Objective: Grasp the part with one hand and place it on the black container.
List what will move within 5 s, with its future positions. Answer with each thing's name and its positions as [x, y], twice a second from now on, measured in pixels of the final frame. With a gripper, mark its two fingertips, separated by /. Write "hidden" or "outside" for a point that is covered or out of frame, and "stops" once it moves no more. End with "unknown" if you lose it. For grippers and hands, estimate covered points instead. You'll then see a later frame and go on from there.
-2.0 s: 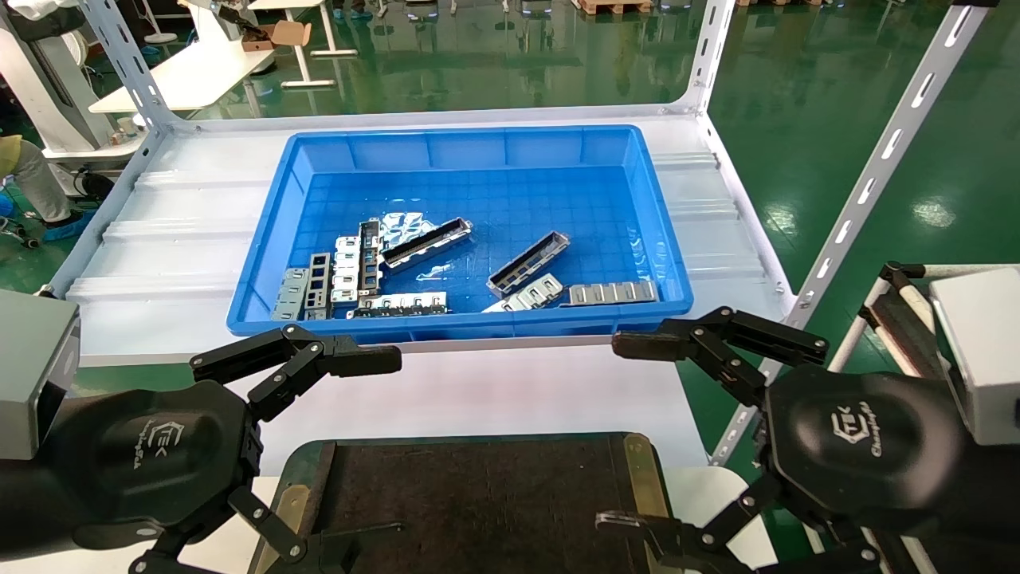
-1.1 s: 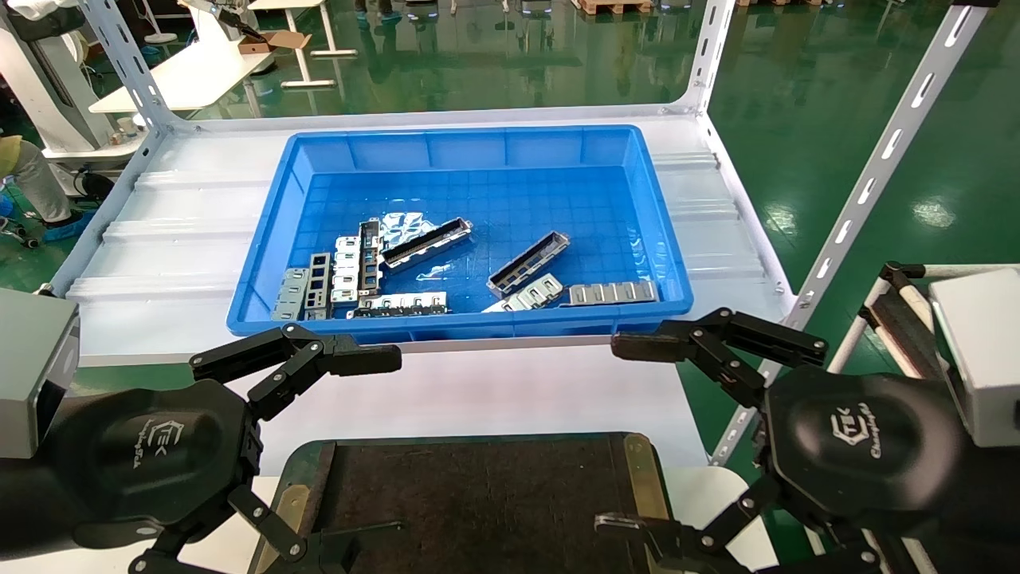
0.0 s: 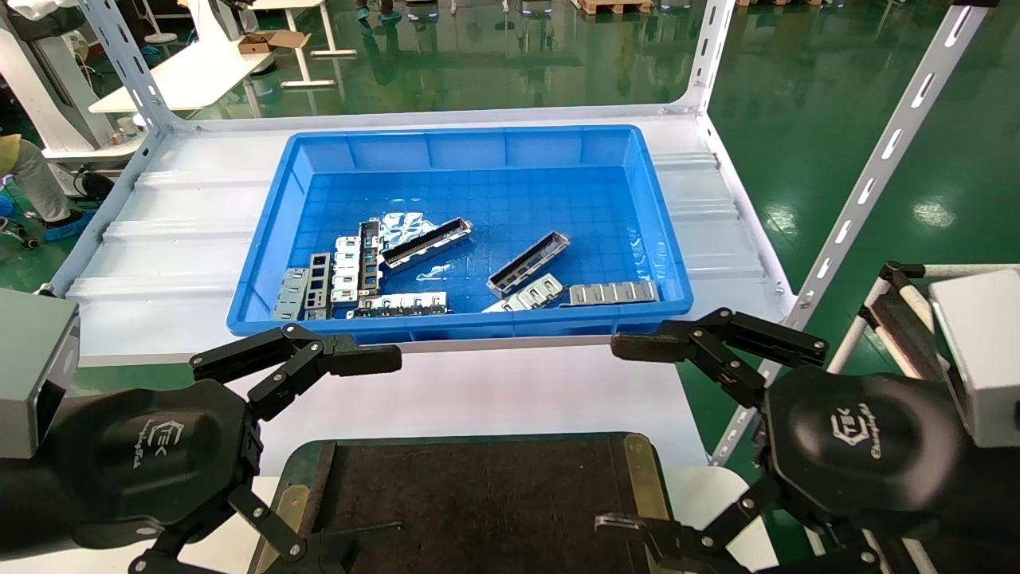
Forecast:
robot's left gripper: [381, 519]/[380, 377] [402, 484]/[394, 355] [436, 406]/[417, 304] [477, 317]/[446, 242] [517, 270]/[480, 213] [547, 244]/[506, 198] [557, 241]/[514, 201] [549, 252]/[505, 216] [537, 260]/[493, 227] [529, 263]/[486, 232] [520, 262]/[489, 239]
robot's right gripper: [612, 527]/[612, 344] [613, 527]/[612, 344] [612, 527]/[612, 344] [612, 527]/[612, 344] [612, 527]/[612, 344] [612, 527]/[612, 344] [612, 527]/[612, 344] [612, 527]/[612, 344] [612, 527]/[612, 344] [608, 521]/[609, 347] [591, 490]/[594, 367]

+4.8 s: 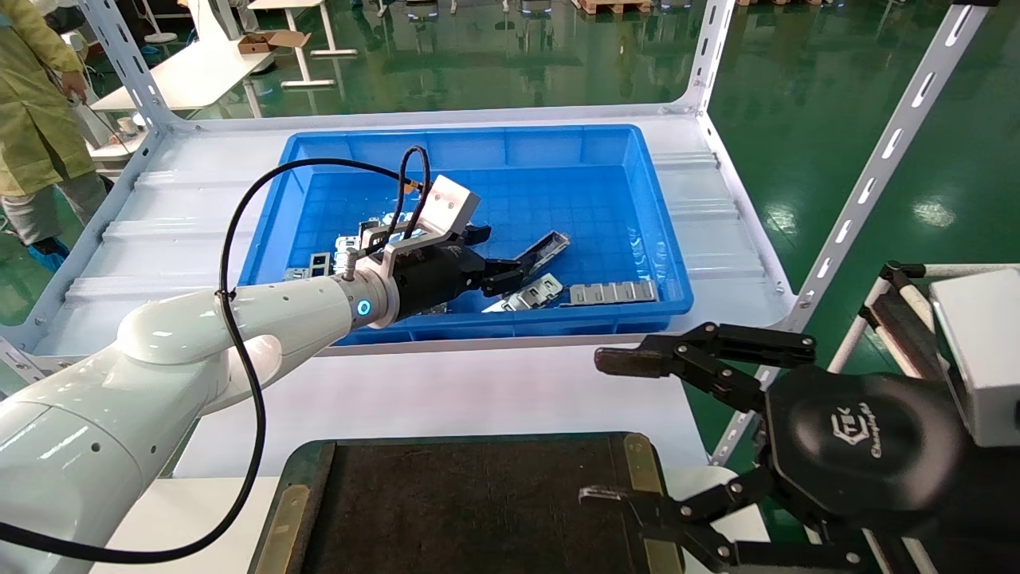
silver metal port bracket: [528, 263] [531, 263] [524, 258] [531, 244] [553, 204] [579, 249] [577, 366] [575, 483] [560, 528] [536, 506] [526, 491]
robot's left gripper: [523, 262]/[486, 236] [517, 261]/[496, 247] [509, 257]/[504, 254] [517, 235]/[514, 234] [536, 205]/[534, 203] [560, 254]/[558, 252] [576, 395]/[574, 391] [564, 502]/[562, 499] [539, 534]/[537, 532] [521, 507]/[518, 507] [511, 493]/[508, 493]
robot's right gripper: [599, 505]/[601, 357] [582, 464]/[584, 385] [577, 433]/[578, 412] stops

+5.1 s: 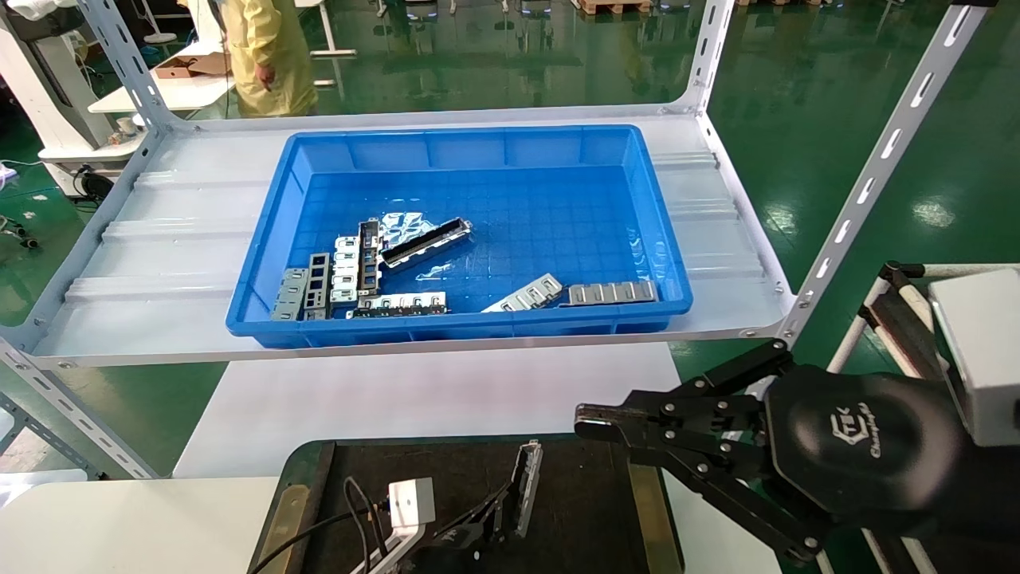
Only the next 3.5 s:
silver metal port bracket: [524, 490] [519, 493] [513, 497] [507, 501] stops
robot's left gripper: [510, 493]/[508, 493] [505, 496]/[502, 496] [498, 503]/[496, 504] [494, 508]/[492, 508] [493, 510]/[491, 510] [505, 497]/[495, 498] [519, 497]/[489, 492] [528, 546]/[486, 513]
robot's right gripper: [577, 427]/[577, 418] [577, 427]/[577, 418] [577, 427]/[577, 418] [577, 427]/[577, 418] [577, 427]/[577, 418] [578, 446]/[580, 400] [590, 487]/[592, 368] [607, 520]/[608, 348]

